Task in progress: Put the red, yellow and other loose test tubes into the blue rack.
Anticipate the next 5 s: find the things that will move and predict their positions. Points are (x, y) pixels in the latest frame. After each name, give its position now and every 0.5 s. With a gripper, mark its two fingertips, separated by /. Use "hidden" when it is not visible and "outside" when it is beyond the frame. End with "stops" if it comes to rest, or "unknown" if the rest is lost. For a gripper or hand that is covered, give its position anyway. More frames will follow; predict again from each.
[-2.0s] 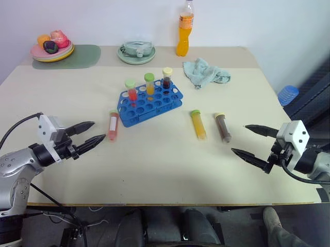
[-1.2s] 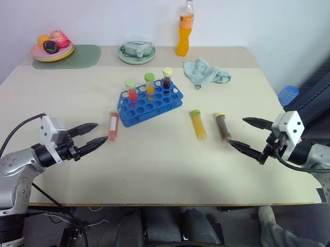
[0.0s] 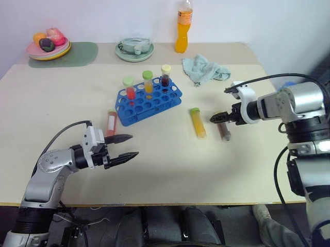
dark brown test tube with cream cap: (222, 126) (225, 125) (207, 112) (172, 81) (171, 82) (166, 80) (168, 83) (181, 61) (232, 104) (229, 140) (226, 143)
yellow test tube with green cap: (198, 123) (196, 122) (195, 122) (196, 122) (191, 122) (191, 122) (191, 122) (194, 122) (194, 122) stops
left gripper: (133, 136)/(139, 152) (129, 142)/(136, 157) (127, 140)/(134, 156) (122, 138)/(130, 153) (110, 125)/(122, 135) (104, 125)/(118, 134) (104, 127)/(118, 136) (114, 123)/(128, 133) (122, 127)/(134, 137) (124, 129)/(136, 139) (124, 132)/(135, 143)
right gripper: (228, 116)/(210, 120) (223, 115)/(214, 118) (206, 101)/(196, 105) (177, 66)/(164, 70) (178, 70)/(165, 71) (172, 67)/(160, 68) (174, 71)/(162, 72) (189, 49)/(174, 51) (230, 93)/(220, 99) (225, 129)/(216, 136) (222, 129)/(212, 140)

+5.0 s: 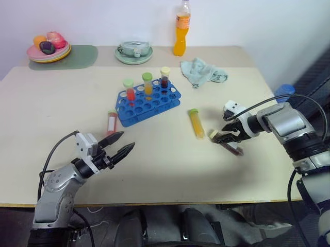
dark brown test tube with cream cap: (226, 143) (234, 148) (235, 147) (235, 146) (233, 144) (228, 142) (225, 140) (225, 140) (202, 120) (179, 101) (163, 78)
yellow test tube with green cap: (196, 123) (204, 126) (204, 126) (203, 125) (201, 125) (196, 124) stops
left gripper: (124, 132)/(135, 143) (127, 133)/(138, 144) (127, 132)/(138, 143) (127, 133)/(138, 143) (126, 134)/(138, 144) (126, 135)/(138, 145) (126, 135)/(138, 146) (128, 138)/(140, 148) (127, 137)/(138, 147) (125, 136)/(137, 146) (122, 134)/(134, 145)
right gripper: (222, 129)/(212, 140) (233, 135)/(225, 148) (237, 140)/(228, 149) (236, 139)/(229, 148) (235, 138)/(228, 148) (229, 136)/(221, 148) (226, 135)/(216, 151) (226, 134)/(214, 150) (204, 114)/(193, 127) (183, 94)/(172, 104) (169, 73)/(156, 77)

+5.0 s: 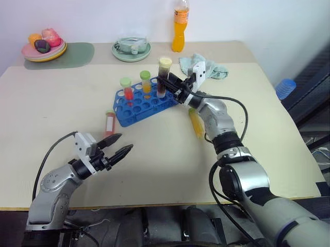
dark brown test tube with cream cap: (163, 78) (170, 81) (174, 82) (170, 81) (168, 80) (170, 80) (169, 81) (167, 89) (168, 91) (171, 91) (172, 91)
left gripper: (122, 134)/(134, 145) (114, 116)/(126, 129) (109, 107)/(123, 119) (107, 110)/(121, 123) (105, 113)/(119, 125) (102, 113)/(117, 126) (102, 115)/(116, 127) (103, 112)/(117, 125) (114, 113)/(126, 125) (126, 118)/(134, 132) (139, 125)/(143, 141)
right gripper: (169, 73)/(156, 77) (175, 76)/(164, 79) (178, 78)/(167, 80) (175, 77)/(164, 80) (174, 77)/(162, 78) (175, 77)/(163, 78) (174, 78)/(163, 79) (178, 77)/(159, 83) (184, 62)/(164, 73) (197, 77)/(178, 87) (212, 106)/(194, 111)

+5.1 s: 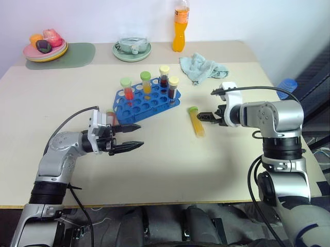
yellow test tube with green cap: (196, 122) (197, 122) (198, 121) (195, 115) (174, 91) (159, 86) (159, 97) (184, 115) (199, 129) (214, 142) (220, 147)
left gripper: (141, 127)/(144, 143) (152, 127)/(154, 142) (155, 127)/(157, 142) (152, 125)/(155, 140) (143, 120)/(148, 134) (123, 110)/(132, 121) (115, 114)/(126, 124) (117, 115)/(128, 126) (123, 116)/(134, 127) (129, 116)/(140, 128) (135, 118)/(145, 130)
right gripper: (214, 112)/(197, 116) (206, 112)/(191, 115) (199, 111)/(190, 117) (192, 104)/(183, 111) (174, 76)/(162, 83) (166, 72)/(151, 73) (163, 84)/(150, 88) (181, 104)/(172, 113) (198, 117)/(189, 130) (215, 130)/(206, 147) (225, 139)/(217, 157)

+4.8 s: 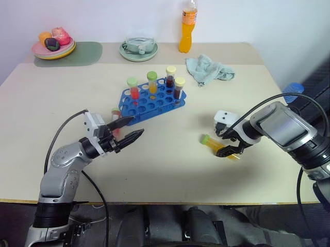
dark brown test tube with cream cap: (178, 92) (176, 92) (175, 92) (170, 92) (166, 92) (167, 92) (166, 92) (167, 92) hidden hidden hidden
yellow test tube with green cap: (220, 148) (219, 147) (218, 147) (213, 145) (209, 144) (209, 142) (209, 141) (187, 132) (149, 97) (142, 82) (145, 85)
left gripper: (134, 117)/(144, 129) (136, 119)/(146, 132) (138, 120)/(146, 132) (137, 123)/(146, 135) (136, 127)/(144, 139) (136, 132)/(144, 147) (137, 139)/(141, 156) (138, 140)/(141, 157) (121, 127)/(128, 140) (110, 119)/(120, 131) (105, 116)/(117, 128)
right gripper: (223, 137)/(216, 155) (228, 143)/(220, 159) (226, 142)/(216, 157) (220, 140)/(210, 154) (215, 139)/(207, 149) (212, 136)/(206, 145) (212, 136)/(205, 144) (190, 127)/(184, 137) (153, 93)/(143, 102) (146, 78)/(135, 83) (150, 83)/(139, 87)

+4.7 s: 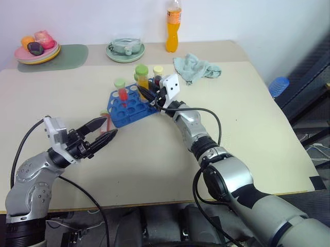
yellow test tube with green cap: (143, 84) (146, 86) (149, 89) (148, 89) (148, 89) (149, 91) (149, 93) (150, 94) (150, 98) (152, 99) (154, 99)
left gripper: (107, 117)/(118, 129) (104, 115)/(116, 127) (102, 114)/(115, 124) (99, 114)/(112, 125) (96, 115)/(109, 126) (93, 116)/(107, 127) (93, 118)/(107, 129) (93, 119)/(106, 130) (94, 117)/(107, 126) (91, 116)/(104, 119) (101, 115)/(107, 115)
right gripper: (148, 81)/(137, 85) (151, 84)/(140, 88) (154, 86)/(143, 90) (153, 87)/(142, 90) (153, 87)/(141, 91) (154, 89)/(142, 92) (154, 91)/(142, 95) (155, 91)/(139, 100) (154, 84)/(141, 103) (176, 94)/(166, 118) (188, 96)/(181, 124)

